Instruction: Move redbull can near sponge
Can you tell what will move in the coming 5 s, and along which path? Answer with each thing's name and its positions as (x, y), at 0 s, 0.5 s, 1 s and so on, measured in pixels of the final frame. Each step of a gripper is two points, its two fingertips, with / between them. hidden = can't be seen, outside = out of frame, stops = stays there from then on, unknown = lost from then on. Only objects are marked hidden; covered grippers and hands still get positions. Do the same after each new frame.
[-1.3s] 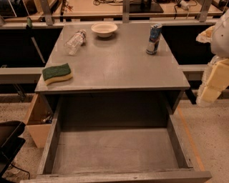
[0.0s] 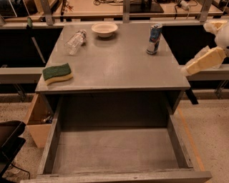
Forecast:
robot gripper with yellow fingers: (184, 71)/(205, 26) (176, 58)/(203, 16) (167, 45)/(201, 6) (160, 39)/(193, 8) (155, 35)/(188, 10) (151, 35)/(181, 16) (149, 34)/(172, 21) (148, 33)/(162, 25) (149, 31)/(155, 27) (147, 31)/(154, 27) (146, 31)/(153, 26)

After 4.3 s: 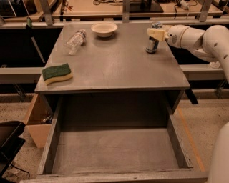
blue and silver Red Bull can: (154, 38) (153, 37) (148, 35) (143, 33) (129, 39) (112, 47) (96, 51) (86, 56) (84, 61) (82, 65) (81, 65)
robot gripper with yellow fingers: (148, 31)/(154, 27) (147, 31)/(153, 27) (142, 30)/(149, 24) (135, 28)/(143, 20) (121, 35)/(129, 26) (103, 44)/(110, 34) (87, 48)/(94, 37) (78, 53)/(84, 41) (75, 58)/(81, 46) (73, 61)/(79, 50) (71, 62)/(79, 49)

